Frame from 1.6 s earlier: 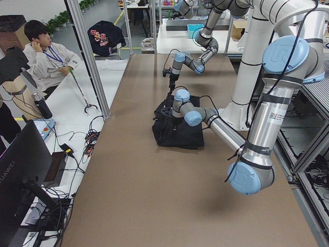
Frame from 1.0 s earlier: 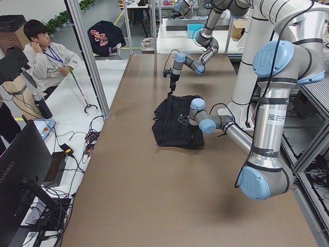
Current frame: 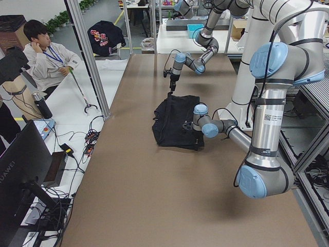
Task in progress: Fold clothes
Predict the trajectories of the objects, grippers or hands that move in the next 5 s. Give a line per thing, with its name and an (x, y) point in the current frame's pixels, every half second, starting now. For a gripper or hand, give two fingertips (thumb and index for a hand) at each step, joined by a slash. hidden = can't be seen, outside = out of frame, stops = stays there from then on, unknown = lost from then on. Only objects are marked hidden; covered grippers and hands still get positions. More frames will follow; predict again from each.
black T-shirt: (178, 122) (178, 122) (178, 122) (173, 122) (166, 122) (160, 121) (157, 122) (153, 122) (152, 122) (153, 122) (155, 121)
left gripper: (196, 151)/(196, 148) (198, 148)/(197, 146) (199, 146)/(199, 144) (179, 143)/(179, 142) (155, 141)/(156, 139) (135, 139)/(135, 137) (126, 137)/(127, 135) (118, 135)/(119, 133) stops
right gripper: (171, 94)/(172, 93) (171, 94)/(172, 93) (171, 94)/(172, 93) (171, 94)/(172, 93) (171, 94)/(172, 93) (171, 94)/(172, 93) (170, 96)/(171, 95) (169, 97)/(171, 96) (170, 100)/(172, 99) (172, 105)/(174, 104) (177, 105)/(179, 104)
hand on the left: (38, 45)/(34, 42) (37, 45)/(33, 42) (37, 45)/(33, 42) (40, 46)/(39, 44) (45, 47)/(45, 46) (48, 48)/(50, 47) (45, 46)/(47, 45) (42, 45)/(44, 42) (51, 53)/(52, 52) (66, 68)/(69, 69) (68, 69)/(70, 71)

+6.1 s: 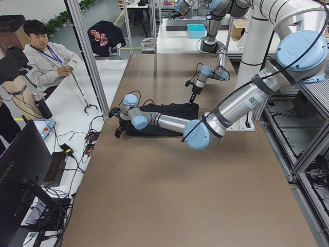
right gripper: (189, 104)/(191, 103) (188, 103)/(190, 103) (187, 103)/(189, 103) (190, 106)/(194, 105) (193, 108)/(197, 108) (195, 110)/(200, 110) (195, 110)/(199, 110) (196, 110)/(199, 110) (195, 109)/(198, 109) (193, 106)/(195, 106) (190, 104)/(193, 104)
hand on the left: (67, 69)/(70, 71) (67, 69)/(70, 71) (64, 67)/(66, 68) (35, 45)/(32, 41) (34, 44)/(32, 41) (34, 44)/(31, 41) (34, 44)/(32, 41) (35, 45)/(32, 42) stops

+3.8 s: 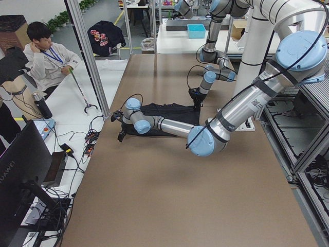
left gripper: (121, 142)/(118, 139) (121, 142)/(118, 139) (121, 142)/(119, 139) (121, 142)/(119, 139) (121, 142)/(119, 139) (121, 142)/(119, 139) (122, 141)/(120, 138) (124, 138)/(122, 136) (148, 138)/(144, 135) (175, 138)/(171, 135) (198, 138)/(194, 135)
right gripper: (196, 110)/(198, 110) (194, 107)/(196, 107) (191, 104)/(193, 104) (189, 102)/(191, 102) (180, 103)/(183, 103) (171, 105)/(174, 105) (164, 104)/(167, 103) (160, 98)/(162, 98) (164, 97)/(166, 97) (169, 98)/(171, 98) (173, 98)/(175, 99)

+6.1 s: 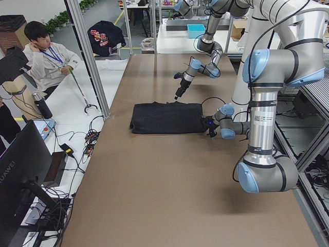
left gripper: (212, 137)/(207, 134) (210, 136)/(205, 133) (208, 135)/(204, 132) (207, 134)/(204, 131) stops
right gripper: (175, 99)/(176, 100) (175, 99)/(176, 100) (175, 99)/(176, 100) (175, 99)/(176, 100) (175, 99)/(176, 100) (179, 101)/(180, 102) (184, 103)/(186, 104) (190, 104)/(193, 106) (196, 105)/(198, 107) stops

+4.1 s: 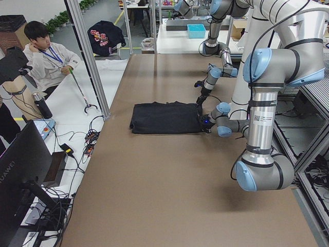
left gripper: (205, 132)/(204, 131) (205, 132)/(204, 131) (205, 132)/(204, 131) (205, 132)/(204, 131) (205, 132)/(204, 131) (205, 132)/(204, 131) (205, 132)/(204, 131) (205, 131)/(204, 130) (205, 130)/(203, 129) (203, 122)/(202, 121) (195, 117)/(194, 116)
right gripper: (195, 105)/(198, 107) (195, 105)/(198, 107) (195, 105)/(197, 107) (194, 105)/(197, 107) (194, 105)/(196, 107) (194, 106)/(196, 108) (194, 107)/(196, 108) (195, 105)/(196, 106) (195, 102)/(197, 103) (195, 95)/(197, 96) (190, 92)/(191, 93)
hand on the left: (34, 46)/(31, 43) (35, 46)/(32, 43) (35, 46)/(33, 42) (35, 46)/(33, 43) (34, 46)/(31, 44) (42, 51)/(41, 49) (50, 55)/(52, 54) (55, 59)/(58, 60) (60, 62)/(63, 67) (63, 64)/(66, 68) (65, 65)/(67, 69)

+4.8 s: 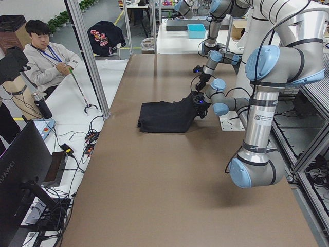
black T-shirt: (171, 115) (166, 115) (161, 115) (157, 115) (155, 116) stops
green-handled reacher tool: (81, 91) (81, 91) (81, 91) (81, 91) (81, 91) (81, 91) (81, 91) (81, 91) (78, 90) (74, 89) (73, 89)
left gripper: (202, 118)/(200, 117) (186, 116)/(185, 115) (170, 115)/(169, 114) (154, 113)/(153, 112) (144, 117)/(143, 115) (141, 119)/(140, 117) (141, 121)/(140, 118) (140, 122)/(139, 119) (136, 150)/(135, 147) (131, 183)/(130, 181) (141, 215)/(140, 213)
right gripper: (195, 92)/(197, 93) (183, 93)/(184, 93) (170, 94)/(171, 94) (157, 95)/(159, 95) (152, 95)/(154, 95) (152, 94)/(154, 95) (154, 93)/(156, 94) (156, 93)/(158, 93) (156, 83)/(158, 82) (155, 70)/(158, 69) (161, 54)/(164, 53)
hand on the left: (65, 65)/(67, 69) (65, 65)/(67, 69) (65, 65)/(67, 69) (65, 65)/(67, 69) (65, 65)/(67, 69) (66, 67)/(69, 70) (67, 69)/(70, 72) (69, 71)/(72, 74) (63, 70)/(67, 74) (57, 69)/(60, 74) (55, 72)/(58, 77)
hand on the right: (66, 67)/(64, 71) (66, 67)/(64, 71) (66, 67)/(64, 71) (66, 67)/(64, 71) (66, 67)/(64, 71) (67, 67)/(65, 71) (68, 67)/(66, 71) (69, 67)/(68, 71) (66, 68)/(65, 72) (62, 69)/(60, 73) (61, 53)/(59, 54)

